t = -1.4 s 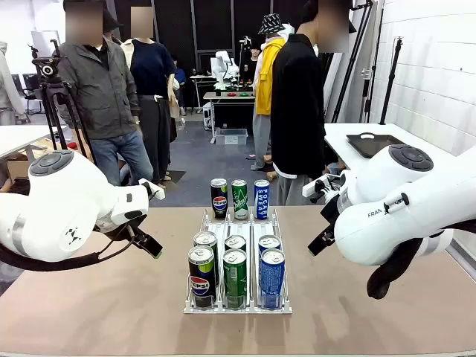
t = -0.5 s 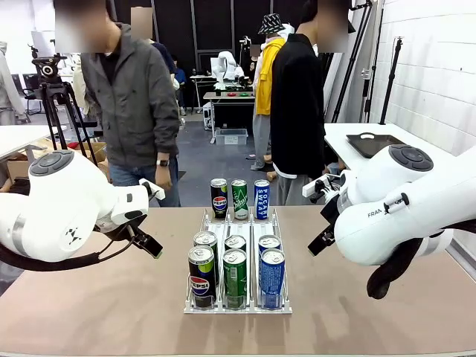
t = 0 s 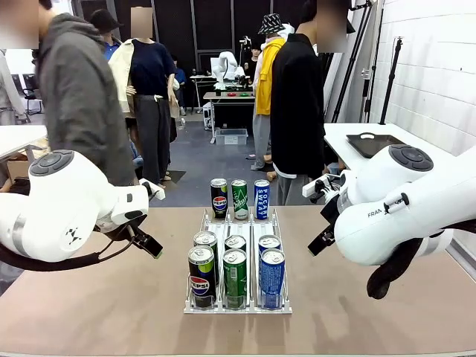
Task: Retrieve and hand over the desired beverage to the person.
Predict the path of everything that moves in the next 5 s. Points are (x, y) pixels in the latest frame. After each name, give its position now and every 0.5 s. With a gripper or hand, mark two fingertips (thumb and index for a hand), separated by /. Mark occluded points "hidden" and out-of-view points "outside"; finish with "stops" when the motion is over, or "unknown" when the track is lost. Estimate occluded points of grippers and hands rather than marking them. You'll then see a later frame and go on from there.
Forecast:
dark serving tray: (379, 147) (379, 147) (379, 147) (379, 147) (370, 145) (345, 138) (321, 131) (279, 133) (252, 148) (243, 158) (241, 161)
hand on the left: outside outside outside outside outside outside (286, 118)/(281, 137) (247, 122)/(238, 141) (219, 136)/(207, 153) (210, 146)/(196, 161) (204, 150)/(193, 164)
hand on the right: outside outside outside outside outside outside (341, 113)/(344, 123) (315, 120)/(319, 130) (298, 136)/(300, 149) (289, 147)/(291, 159) (288, 150)/(290, 162)
robot's left gripper: (158, 255)/(135, 241) (166, 244)/(142, 233) (155, 208)/(131, 205) (126, 167)/(108, 177) (79, 166)/(74, 182) (53, 155)/(59, 171) (39, 164)/(48, 180) (28, 166)/(36, 183) stops
robot's right gripper: (334, 235)/(312, 252) (330, 221)/(306, 235) (340, 198)/(314, 204) (352, 172)/(329, 169) (402, 151)/(392, 139) (448, 180)/(450, 160) (443, 196)/(452, 176) (436, 195)/(444, 176) stops

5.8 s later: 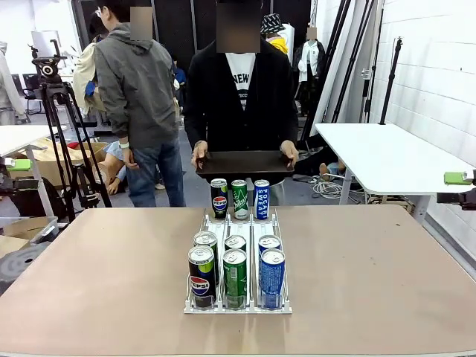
black Pepsi can: (219, 199) (219, 199) (219, 199) (217, 181) (215, 144) (215, 125) (213, 124) (212, 122) (211, 122) (212, 141) (216, 184)
hand on the left: (202, 155)/(196, 167) (212, 166)/(202, 184) (222, 177)/(209, 201) (222, 165)/(208, 183) (224, 136)/(206, 145) (224, 119)/(206, 123) (223, 117)/(205, 122) (221, 115)/(203, 119) (220, 115)/(203, 119) (221, 133)/(203, 140) (224, 171)/(207, 183)

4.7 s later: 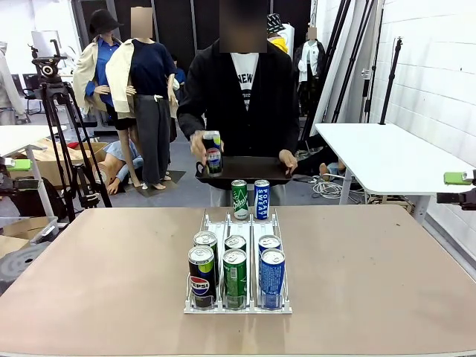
black Pepsi can: (213, 153) (217, 196) stops
hand on the left: (222, 144)/(204, 153) (224, 180)/(209, 194) (219, 178)/(206, 194) (199, 164)/(189, 176) (200, 160)/(191, 172) (201, 159)/(191, 172) (204, 159)/(194, 171) stops
robot's left gripper: (30, 167)/(38, 184) (30, 167)/(38, 184) (44, 170)/(52, 190) (102, 177)/(101, 197) (134, 172)/(131, 196) (164, 184)/(152, 205) (186, 206)/(167, 220) (205, 215)/(180, 224) (214, 234)/(185, 237) (218, 250)/(186, 247) (214, 258)/(183, 252)

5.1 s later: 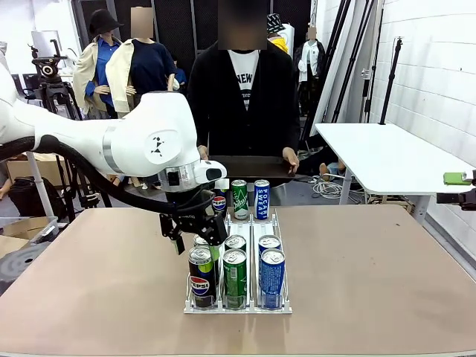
black Pepsi can: (202, 277) (202, 277) (202, 277) (202, 277) (202, 277) (202, 277) (202, 277) (202, 277) (205, 266) (219, 247) (212, 222)
black Pepsi can: (207, 260) (207, 260) (207, 260) (207, 260) (207, 260) (207, 260) (207, 260) (207, 260) hidden (202, 277) (202, 277)
robot's left gripper: (215, 259)/(183, 253) (215, 265)/(183, 257) (212, 266)/(181, 256) (214, 267)/(184, 257) (213, 269)/(187, 258) (211, 270)/(192, 261) (211, 270)/(193, 261) (211, 270)/(193, 261) (214, 257)/(195, 248) (231, 237)/(209, 228) (227, 213)/(203, 203)

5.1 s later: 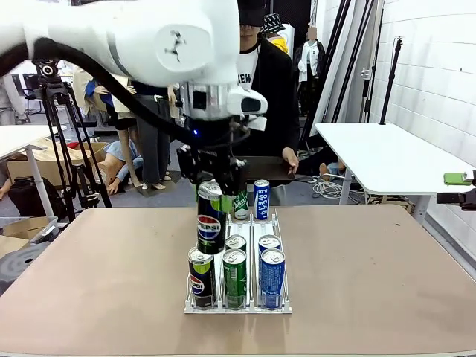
dark serving tray: (245, 169) (246, 169) (246, 169) (246, 169) (246, 168) (245, 161) (245, 153) (244, 163) (241, 179) (237, 195) (237, 201)
black Pepsi can: (211, 217) (133, 186) (65, 176) (62, 175) (61, 177) (61, 177) (61, 177) (67, 176) (83, 173) (99, 171) (131, 165)
hand on the left: outside (198, 164)/(197, 174) (198, 164)/(197, 174) (198, 164)/(197, 174) (198, 163)/(197, 173) (194, 156)/(195, 165) (189, 145)/(189, 156) (183, 149)/(179, 163) (176, 165)/(169, 179) (168, 180)/(159, 195) (167, 187)/(157, 202)
hand on the right: (293, 164)/(295, 173) (294, 164)/(295, 173) (295, 164)/(295, 173) (295, 164)/(295, 173) (294, 164)/(295, 173) (295, 155)/(296, 165) (302, 144)/(303, 155) (310, 150)/(313, 163) (311, 165)/(316, 177) (311, 180)/(318, 190) (313, 186)/(320, 196)
robot's left gripper: (219, 205)/(195, 196) (142, 169)/(118, 162) (77, 166)/(48, 159) (73, 167)/(44, 160) (72, 168)/(44, 161) (72, 168)/(44, 161) (72, 168)/(44, 161) (72, 168)/(44, 161) (72, 168)/(44, 161) (98, 162)/(71, 156) (146, 159)/(123, 155)

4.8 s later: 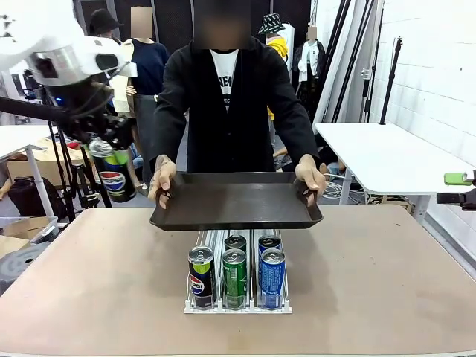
black Pepsi can: (113, 170) (153, 159) (170, 151) (179, 152) (187, 154) (185, 165) (185, 175) (186, 180) (187, 177) stops
hand on the left: (166, 187)/(156, 202) (166, 186)/(157, 201) (160, 186)/(157, 200) (159, 186)/(157, 200) stops
robot's left gripper: (127, 162)/(103, 157) (165, 147)/(142, 142) (181, 140)/(160, 137) (191, 139)/(171, 137) (195, 143)/(175, 141) (193, 153)/(173, 151) (195, 165)/(175, 163) (195, 170)/(175, 167) (197, 165)/(174, 162) (210, 150)/(180, 145) (207, 141)/(176, 134)

